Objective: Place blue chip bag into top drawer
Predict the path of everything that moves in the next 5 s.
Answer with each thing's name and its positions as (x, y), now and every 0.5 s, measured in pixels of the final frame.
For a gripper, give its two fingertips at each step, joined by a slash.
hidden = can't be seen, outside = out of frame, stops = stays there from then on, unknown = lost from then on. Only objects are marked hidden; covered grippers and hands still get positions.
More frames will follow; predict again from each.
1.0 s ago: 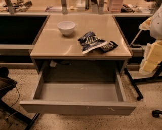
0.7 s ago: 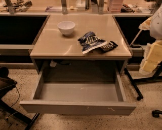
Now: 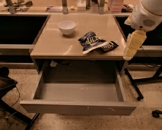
blue chip bag: (92, 42) (92, 42) (92, 42) (92, 42) (92, 42) (92, 42) (92, 42) (91, 42) (91, 39) (90, 41) (92, 44)
robot gripper with yellow fingers: (127, 58)/(125, 23) (115, 52)/(116, 22) (108, 52)/(112, 24) (102, 51)/(106, 25) (96, 50)/(100, 26) (96, 50)/(100, 26) (96, 51)/(100, 27) (95, 50)/(100, 30) (95, 47)/(97, 37) (95, 45)/(97, 40) (97, 47)/(98, 43)

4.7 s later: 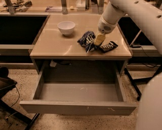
blue chip bag: (90, 42) (93, 45) (95, 48) (96, 50) (91, 60) (87, 74) (88, 80) (89, 80) (89, 81) (89, 83) (89, 85)
robot gripper with yellow fingers: (95, 44)/(96, 41) (98, 48)/(99, 44) (101, 51)/(102, 47) (101, 53)/(103, 49) (96, 64)/(97, 60) (91, 79)/(92, 75) (91, 84)/(92, 80) (91, 84)/(92, 81) (91, 85)/(93, 81) (90, 87)/(94, 79) (88, 94)/(98, 73)

